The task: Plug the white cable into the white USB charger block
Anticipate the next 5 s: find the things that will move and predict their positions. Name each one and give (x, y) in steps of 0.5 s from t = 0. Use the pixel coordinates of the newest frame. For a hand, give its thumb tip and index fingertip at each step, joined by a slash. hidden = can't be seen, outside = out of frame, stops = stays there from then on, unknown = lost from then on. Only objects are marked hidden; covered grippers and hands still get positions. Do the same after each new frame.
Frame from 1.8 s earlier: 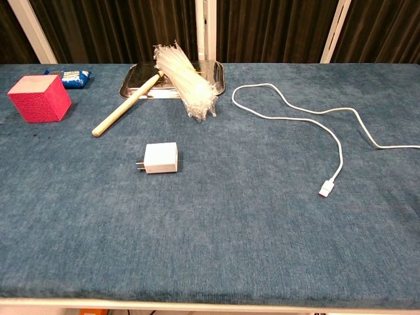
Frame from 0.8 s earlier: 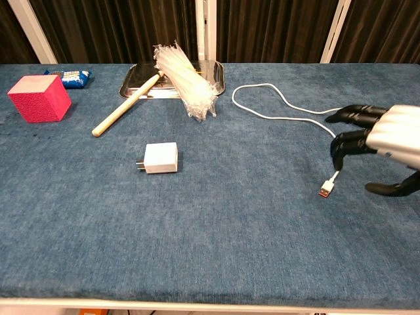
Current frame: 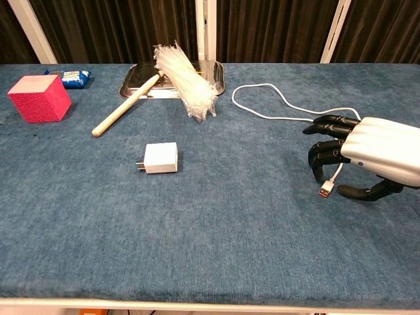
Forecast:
white USB cable: (318, 123) (318, 124) (319, 122) (322, 118) (327, 107) (331, 106) (333, 107) (334, 107) (335, 108) (328, 112) (314, 113)
white USB charger block: (160, 158) (160, 158) (160, 158) (160, 158) (160, 158) (160, 158) (159, 160) (158, 161) (159, 160) (162, 148) (162, 128)
left robot hand: outside outside outside outside (106, 158)/(140, 111) (136, 173)/(161, 135) (149, 183)/(177, 148) (148, 179)/(176, 147) (149, 173)/(172, 145) (157, 161)/(168, 131) (161, 143)/(165, 112)
right robot hand: (339, 189)/(321, 182) (335, 188)/(324, 184) (337, 179)/(328, 175) (351, 158)/(343, 154) (373, 106)/(364, 100) (391, 94)/(382, 88) (398, 97)/(390, 90) (403, 98)/(394, 90) (405, 99)/(397, 91) (373, 110)/(366, 101) (310, 116)/(303, 107)

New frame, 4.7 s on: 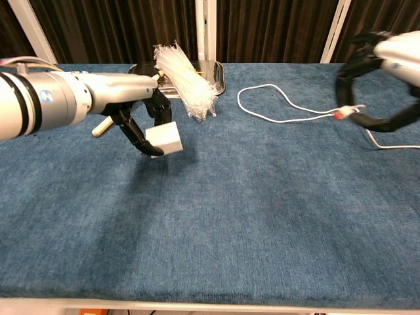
white USB cable: (324, 114) (308, 113) (289, 111) (284, 109) (282, 109) stops
white USB charger block: (163, 140) (161, 121) (170, 112) (178, 110) (186, 111) (190, 112) (190, 111) (189, 110) (189, 106) stops
left robot hand: (161, 154)/(166, 123) (161, 135)/(165, 104) (170, 126)/(173, 95) (178, 124)/(179, 94) (185, 125)/(186, 94) (189, 125)/(190, 95) (190, 125)/(191, 94) (191, 123)/(191, 93) (192, 120)/(191, 89) (193, 118)/(192, 89) (198, 117)/(195, 89)
right robot hand: (351, 116)/(345, 107) (282, 116)/(276, 108) (232, 116)/(226, 106) (223, 114)/(219, 104) (221, 114)/(217, 104) (220, 117)/(216, 106) (219, 117)/(215, 107) (218, 116)/(215, 105) (217, 114)/(215, 104) (214, 115)/(213, 104) (211, 114)/(211, 104)

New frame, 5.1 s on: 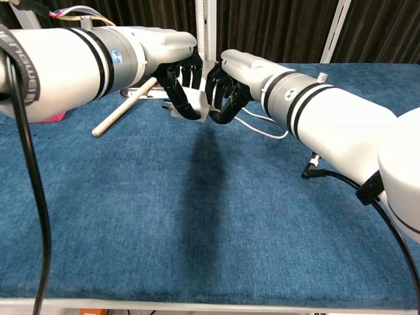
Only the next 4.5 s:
white USB cable: (281, 112) (281, 109) (281, 108) (280, 108) (280, 108) (279, 108) (278, 108) (279, 110) (280, 117) (281, 126)
white USB charger block: (189, 104) (190, 99) (188, 98) (184, 101) (187, 106) (184, 108) (182, 109) (177, 108) (162, 119) (173, 141)
left robot hand: (199, 117)/(196, 89) (201, 111)/(196, 83) (198, 109)/(193, 81) (195, 112)/(190, 84) (197, 117)/(193, 88) (195, 119)/(193, 91) (196, 120)/(193, 92) (190, 118)/(189, 90) (155, 122)/(167, 90) (121, 108)/(143, 66)
right robot hand: (211, 114)/(210, 104) (213, 112)/(206, 93) (220, 112)/(217, 100) (222, 109)/(220, 103) (220, 110)/(218, 103) (218, 111)/(215, 105) (216, 112)/(213, 107) (228, 110)/(224, 100) (285, 89)/(279, 54) (341, 58)/(331, 18)

